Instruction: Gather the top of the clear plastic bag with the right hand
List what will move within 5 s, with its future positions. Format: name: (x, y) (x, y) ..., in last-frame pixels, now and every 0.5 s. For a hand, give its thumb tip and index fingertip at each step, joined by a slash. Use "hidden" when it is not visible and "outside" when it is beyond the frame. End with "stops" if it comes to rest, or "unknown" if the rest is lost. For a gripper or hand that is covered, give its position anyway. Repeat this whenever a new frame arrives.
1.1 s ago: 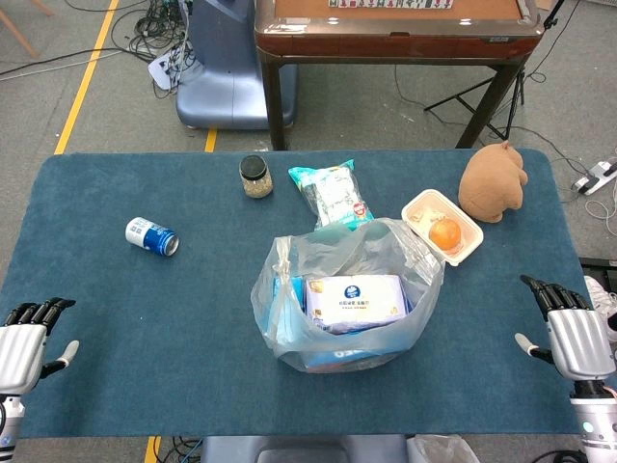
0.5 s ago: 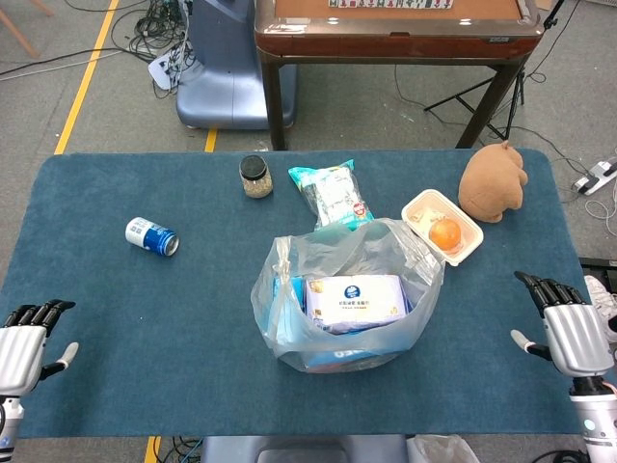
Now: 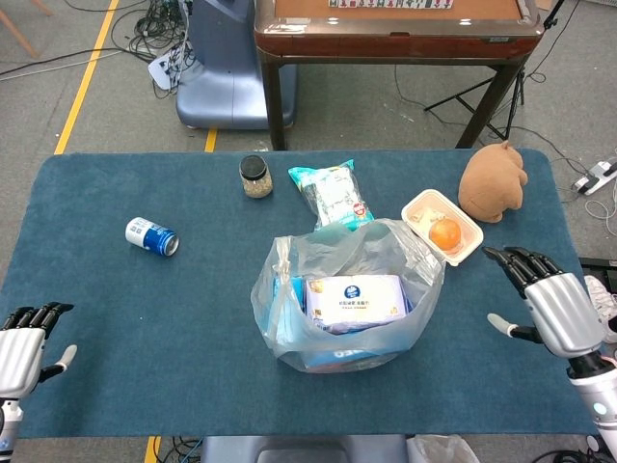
clear plastic bag of groceries: (347, 297) (346, 298) (340, 300) (338, 300) (337, 303) (337, 304) (338, 308) (339, 310) (340, 315) stops
left robot hand: (75, 346)/(73, 306) (72, 349)/(70, 309) (67, 351)/(66, 312) (67, 351)/(66, 312) (65, 352)/(63, 313) (64, 353)/(62, 314) (63, 354)/(60, 315) (62, 355)/(59, 316) stops
right robot hand: (489, 316)/(483, 249) (445, 327)/(427, 259) (417, 335)/(387, 268) (398, 338)/(366, 269) (376, 351)/(341, 280) (359, 354)/(323, 289) (337, 356)/(300, 296) (318, 357)/(276, 300) (329, 369)/(283, 311) (348, 382)/(302, 322) (330, 385)/(278, 320)

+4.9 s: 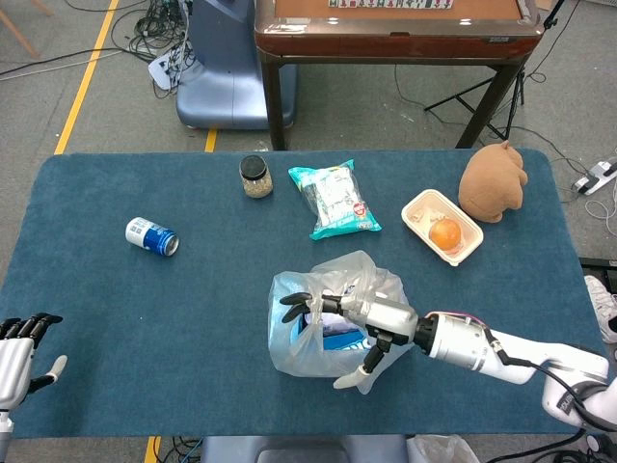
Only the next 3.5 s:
clear plastic bag of groceries: (339, 319) (335, 319) (337, 315) (336, 314) (334, 311) (334, 304) (334, 299) (320, 269)
right robot hand: (335, 386)/(282, 321) (313, 382)/(258, 315) (314, 364)/(260, 292) (296, 355)/(249, 268) (291, 328)/(242, 255) (292, 268)/(266, 235) (292, 228)/(286, 214) (275, 209)/(269, 189)

